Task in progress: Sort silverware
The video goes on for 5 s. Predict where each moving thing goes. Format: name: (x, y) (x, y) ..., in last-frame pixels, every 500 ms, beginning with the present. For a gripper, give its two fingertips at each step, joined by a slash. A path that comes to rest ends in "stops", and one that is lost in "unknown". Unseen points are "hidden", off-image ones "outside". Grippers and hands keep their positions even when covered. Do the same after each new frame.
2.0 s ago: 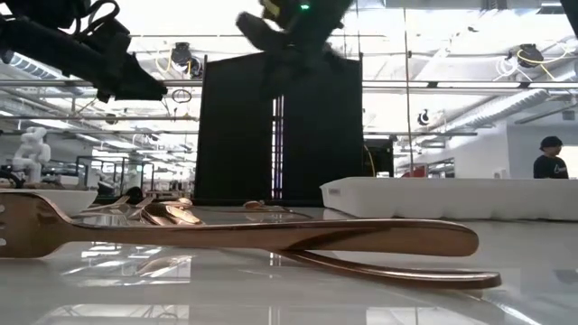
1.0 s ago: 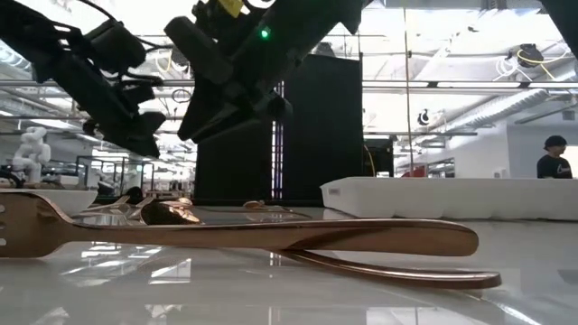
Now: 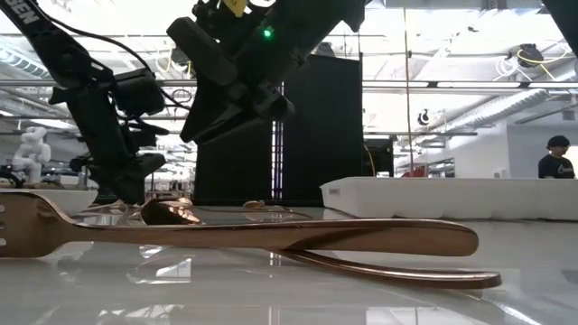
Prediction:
copper fork: (140, 207) (135, 207) (134, 207) (138, 206) (144, 206) (146, 197) (148, 189) (153, 169) (169, 103) (175, 84) (186, 83)
robot's left gripper: (130, 203)/(142, 205) (128, 196)/(141, 198) (121, 198)/(135, 200) (117, 203)/(130, 206) (138, 206)/(146, 207) (138, 208)/(141, 208) (139, 204)/(139, 204) (152, 168)/(152, 168) (190, 84)/(190, 83) (186, 66)/(186, 65) (196, 65)/(196, 64)
robot's right gripper: (185, 138)/(195, 141) (189, 143)/(199, 145) (189, 143)/(199, 145) (189, 143)/(199, 145) (192, 146)/(201, 147) (192, 146)/(201, 147) (198, 151)/(207, 152) (206, 157)/(216, 158) (248, 112)/(258, 113) (193, 47)/(204, 53) (183, 57)/(201, 67)

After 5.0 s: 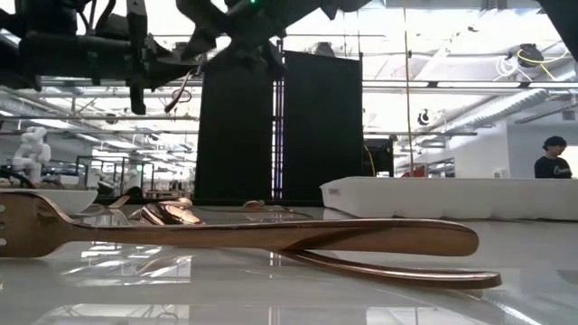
copper fork: (186, 83) (196, 84) (207, 82) (218, 83) (279, 91) (360, 118) (408, 166) (417, 180) hidden hidden hidden
robot's left gripper: (196, 65)/(196, 64) (209, 65)/(209, 64) (211, 60)/(211, 59) (212, 67)/(212, 66) (205, 72)/(208, 58) (193, 60)/(192, 43) (193, 59)/(192, 41) (193, 59)/(192, 42) (193, 58)/(191, 40) (193, 63)/(192, 47) (186, 109)/(190, 101)
robot's right gripper: (183, 57)/(201, 67) (194, 71)/(211, 80) (197, 82)/(212, 90) (204, 88)/(204, 88) (245, 82)/(245, 82) (369, 136)/(369, 136) (408, 172)/(408, 172) (415, 189)/(415, 189) (423, 196)/(428, 198) (408, 160)/(418, 162) (333, 92)/(340, 97)

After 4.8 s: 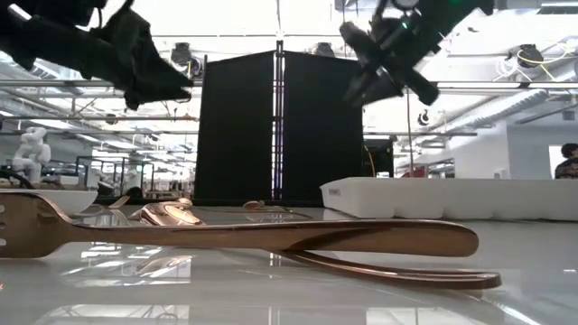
copper fork: (217, 233) (217, 233) (217, 233) (217, 233) (217, 233) (217, 233) (217, 233) (219, 239) (126, 42) (259, 62) (369, 75)
robot's left gripper: (191, 93)/(193, 82) (194, 106)/(190, 95) (203, 101)/(193, 90) (203, 99)/(193, 89) (201, 105)/(191, 95) (200, 107)/(191, 97) (200, 107)/(191, 98) (200, 107)/(191, 98) (200, 107)/(191, 98) (200, 108)/(190, 99) (194, 119)/(183, 110)
robot's right gripper: (345, 105)/(352, 109) (304, 96)/(311, 103) (230, 23)/(234, 37) outside outside (133, 52)/(154, 74) (133, 190)/(157, 193) (183, 284)/(198, 278) (92, 44)/(93, 45) (306, 99)/(306, 99) (355, 77)/(355, 77)

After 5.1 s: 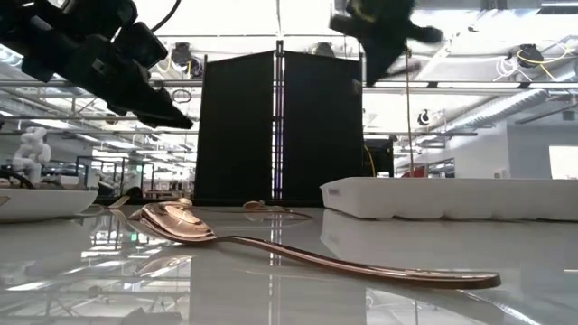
copper fork: (387, 77) (406, 150) hidden hidden hidden hidden hidden hidden hidden hidden hidden
robot's left gripper: (191, 124)/(180, 115) (183, 136)/(172, 128) (181, 139)/(170, 130) (178, 142)/(168, 133) (180, 137)/(171, 125) (148, 132)/(135, 109) (129, 144)/(139, 145) (102, 186)/(115, 190) (94, 206)/(107, 210) (98, 209)/(105, 209) (99, 209)/(101, 209)
robot's right gripper: (368, 86)/(368, 86) (413, 176)/(413, 176) (409, 178)/(409, 178) (410, 179)/(417, 182) (372, 143)/(380, 147) (325, 103)/(329, 108) (301, 47)/(305, 56) (301, 14)/(303, 25) (300, 18)/(303, 29) stops

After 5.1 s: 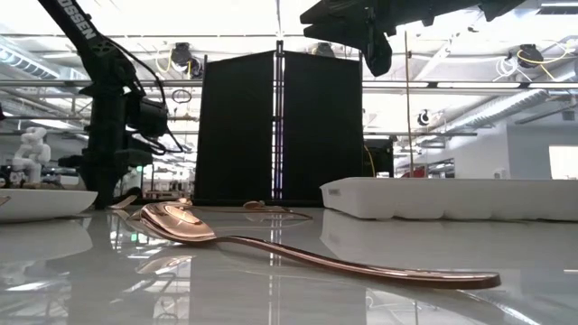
copper fork: (101, 207) (102, 206) (111, 196) (130, 176) (176, 143) (241, 97) (264, 72) (279, 56) stops
robot's left gripper: (100, 208)/(101, 208) (104, 205)/(104, 205) (119, 195)/(119, 195) (141, 173)/(141, 173) (192, 145)/(192, 145) (256, 68)/(256, 68) (271, 61)/(271, 61) (282, 40)/(282, 40) stops
robot's right gripper: (299, 22)/(302, 32) (298, 26)/(301, 36) (298, 29)/(301, 38) (298, 30)/(301, 39) (298, 29)/(301, 38) (297, 27)/(300, 36) (293, 27)/(296, 37) (298, 43)/(302, 51) (303, 59)/(308, 66) (288, 57)/(295, 63) (289, 70)/(296, 75)

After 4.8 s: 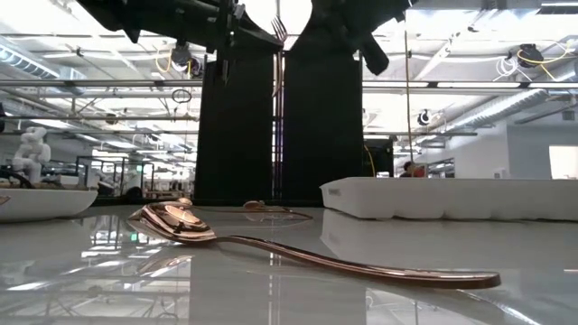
copper fork: (279, 57) (279, 55) (277, 59) (278, 61) (279, 62) (281, 62) (288, 59) (345, 103) (395, 154) (412, 174) (418, 181)
robot's left gripper: (281, 45)/(281, 45) (281, 45)/(281, 45) (279, 51)/(279, 51) (285, 49)/(285, 49) (286, 52)/(286, 52) (282, 66)/(286, 55) (258, 78)/(259, 53) (198, 65)/(184, 34) (181, 32)/outside (179, 26)/outside (179, 16)/outside
robot's right gripper: (288, 58)/(295, 64) (279, 79)/(289, 85) (269, 66)/(285, 77) (255, 73)/(272, 85) (263, 90)/(264, 90) (265, 85)/(265, 85) (275, 81)/(275, 81) (333, 115)/(333, 115) (391, 164)/(391, 164) (414, 178)/(414, 178) (420, 190)/(420, 190)

